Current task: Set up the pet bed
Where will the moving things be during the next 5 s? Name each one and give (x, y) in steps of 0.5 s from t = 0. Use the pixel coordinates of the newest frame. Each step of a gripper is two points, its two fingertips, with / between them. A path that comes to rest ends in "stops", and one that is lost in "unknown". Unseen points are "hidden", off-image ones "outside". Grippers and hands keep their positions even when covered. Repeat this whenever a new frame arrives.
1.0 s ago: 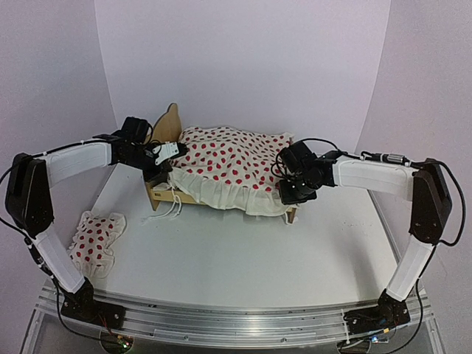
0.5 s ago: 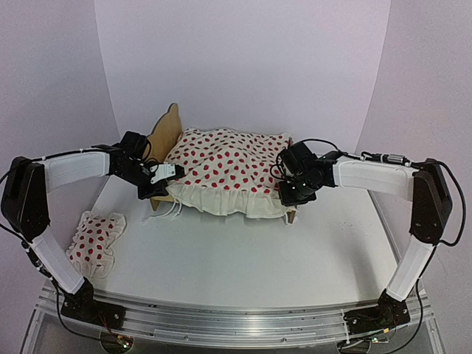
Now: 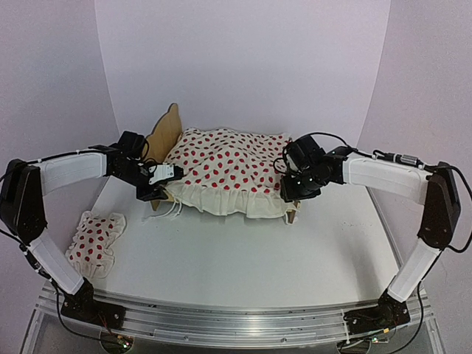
small strawberry-print pillow: (94, 243) (94, 243) (94, 243) (94, 243) (94, 246) (90, 192) (127, 119) (181, 111) (186, 142) (187, 147) (187, 147)
robot's left gripper: (166, 183)/(167, 198) (174, 188)/(173, 197) (169, 195)/(168, 206) (140, 182)/(140, 200) (88, 216)/(100, 236) (92, 214)/(92, 214) (120, 85)/(120, 85) (189, 112)/(190, 112) (181, 134)/(183, 136) (177, 121)/(191, 139) (174, 113)/(190, 129)
robot's right gripper: (282, 195)/(295, 193) (275, 168)/(289, 167) (279, 176)/(292, 174) (284, 156)/(299, 154) (288, 160)/(303, 160) (284, 161)/(299, 163) (270, 147)/(284, 151) (247, 154)/(262, 158) (253, 161)/(267, 165) (283, 170)/(300, 173) (297, 188)/(314, 191)

